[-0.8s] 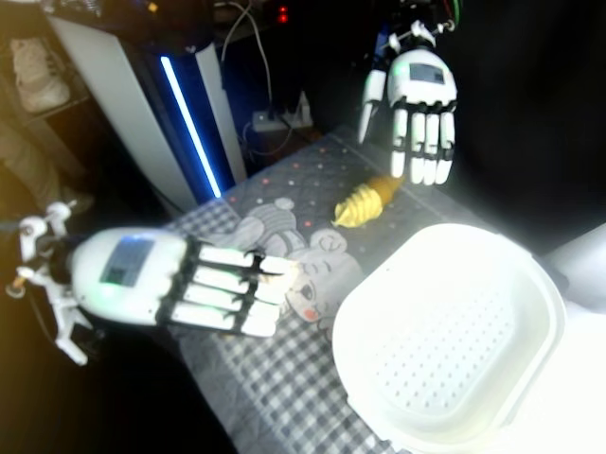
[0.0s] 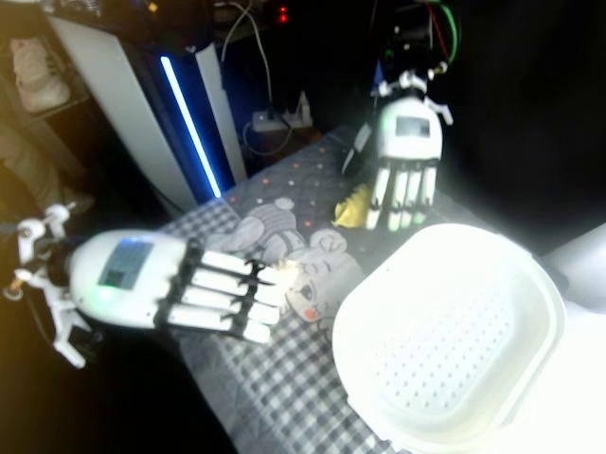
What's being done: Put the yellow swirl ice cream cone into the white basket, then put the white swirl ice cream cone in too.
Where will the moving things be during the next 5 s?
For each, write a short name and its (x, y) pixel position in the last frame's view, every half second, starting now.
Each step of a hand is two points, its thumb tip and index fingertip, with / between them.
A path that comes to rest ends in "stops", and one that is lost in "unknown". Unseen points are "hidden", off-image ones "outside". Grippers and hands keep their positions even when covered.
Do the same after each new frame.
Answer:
yellow swirl ice cream cone: (367, 201) (369, 201) (381, 195) (458, 221) (451, 252) (455, 273) (477, 278) stops
left robot hand: (230, 267)/(288, 277) (229, 268)/(286, 279) (230, 268)/(287, 281) (234, 269)/(288, 283) (236, 260)/(291, 265) (239, 261)/(296, 263) (243, 274)/(304, 283) (242, 282)/(294, 296) (241, 289)/(283, 309) (301, 289)/(344, 311) (380, 271)/(457, 286)
right robot hand: (344, 172)/(370, 228) (363, 187)/(379, 230) (371, 183)/(395, 224) (425, 217)/(487, 253) (410, 225)/(469, 267) (390, 214)/(446, 255) (362, 170)/(415, 204) (360, 164)/(410, 195) (361, 164)/(410, 195) (362, 155)/(407, 181) (367, 146)/(410, 166)

